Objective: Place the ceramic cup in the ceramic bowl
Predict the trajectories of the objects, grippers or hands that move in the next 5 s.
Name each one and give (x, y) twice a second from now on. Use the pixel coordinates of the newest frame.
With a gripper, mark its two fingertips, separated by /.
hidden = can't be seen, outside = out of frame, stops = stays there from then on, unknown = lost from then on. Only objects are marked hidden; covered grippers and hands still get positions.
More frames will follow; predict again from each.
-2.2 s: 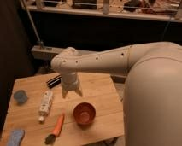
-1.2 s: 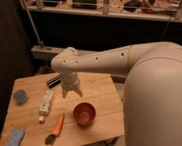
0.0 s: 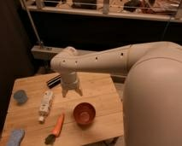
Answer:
robot's right gripper: (63, 94)/(81, 92) (53, 88)/(69, 81) (38, 92)/(52, 80) (26, 96)/(38, 82) (16, 99)/(27, 84) (10, 102)/(20, 86) (6, 105)/(14, 89) (5, 109)/(12, 92) (5, 106)/(12, 90) (10, 106)/(18, 91) (11, 110)/(18, 95)

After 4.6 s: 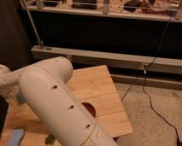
gray ceramic cup: (20, 97) hidden hidden hidden hidden (43, 89) (55, 93) (66, 97) (75, 102) (80, 105) (84, 107)
robot's right gripper: (11, 107)/(18, 91) (11, 111)/(18, 96) (14, 108)/(18, 97) (18, 100)/(19, 99) (28, 93)/(28, 92) (39, 95)/(39, 93) (48, 96)/(49, 95) (61, 100)/(62, 99) (69, 105)/(70, 104) (76, 109)/(77, 108) (77, 110)/(78, 109)

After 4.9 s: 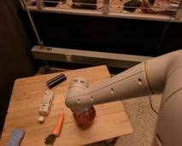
gray ceramic cup: (84, 107) (85, 109) (85, 111) (87, 111) (85, 114) (84, 113) (78, 115) stops
red-brown ceramic bowl: (84, 114) (84, 114) (84, 114) (84, 114) (84, 114) (81, 113) (79, 116) stops
robot's right gripper: (77, 110)/(78, 109) (77, 113)/(78, 112) (78, 114)/(79, 112) (75, 118)/(85, 107) (72, 118)/(87, 104) (71, 116)/(86, 102) (65, 108)/(82, 96) (68, 93)/(86, 82) (70, 85)/(89, 76) stops

